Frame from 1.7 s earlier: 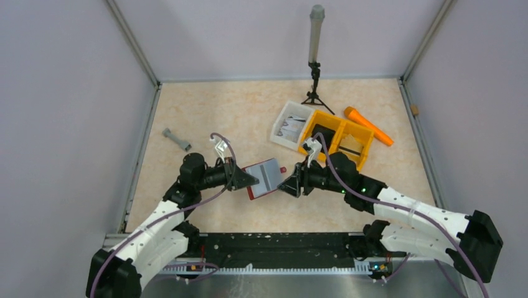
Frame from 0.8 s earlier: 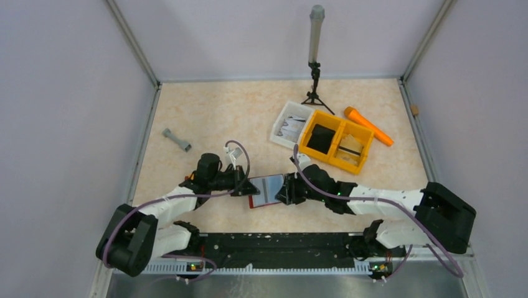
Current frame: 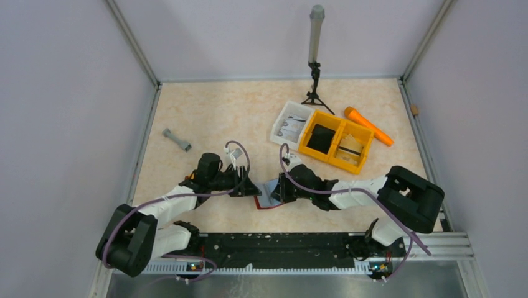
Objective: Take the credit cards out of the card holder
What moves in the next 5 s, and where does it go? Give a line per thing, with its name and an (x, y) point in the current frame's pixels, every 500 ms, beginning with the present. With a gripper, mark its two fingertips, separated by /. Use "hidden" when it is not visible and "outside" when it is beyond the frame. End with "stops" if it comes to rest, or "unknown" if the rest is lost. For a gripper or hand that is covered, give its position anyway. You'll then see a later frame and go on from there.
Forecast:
robot's left gripper: (256, 193)/(261, 193) (260, 190)/(261, 190) (260, 191)/(261, 191) (262, 189)/(262, 189) (262, 189)/(262, 189) (260, 191)/(260, 191) (259, 190)/(260, 190) (260, 191)/(262, 190) (263, 192)/(264, 191) stops

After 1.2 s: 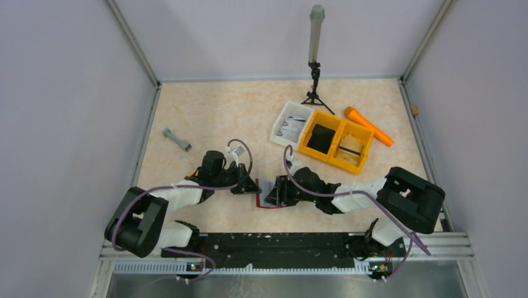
robot's right gripper: (266, 200)/(274, 198) (268, 200)/(271, 200) (274, 197)/(274, 197) stops

